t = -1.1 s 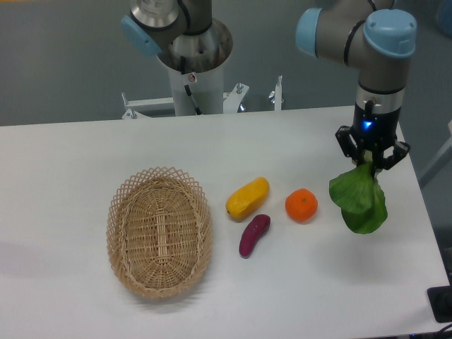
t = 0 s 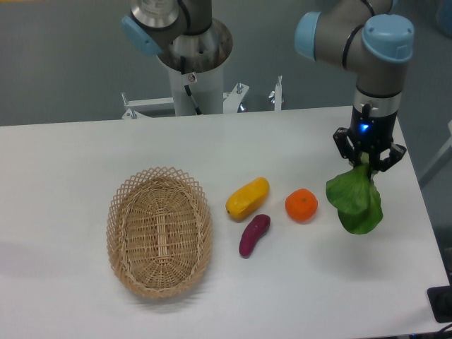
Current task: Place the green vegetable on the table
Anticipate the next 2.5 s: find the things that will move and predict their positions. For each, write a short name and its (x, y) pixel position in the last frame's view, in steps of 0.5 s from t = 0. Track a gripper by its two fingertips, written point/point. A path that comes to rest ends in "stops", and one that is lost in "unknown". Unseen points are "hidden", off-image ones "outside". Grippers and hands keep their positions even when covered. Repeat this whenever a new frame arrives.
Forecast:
green leafy bok choy: (355, 197) (351, 217) (344, 240) (338, 253) (336, 258) (336, 257)
gripper: (370, 178)/(356, 173) (365, 190)/(352, 184) (360, 223)/(347, 217) (351, 236)/(335, 228) (370, 238)/(334, 220) (418, 205)/(374, 192)

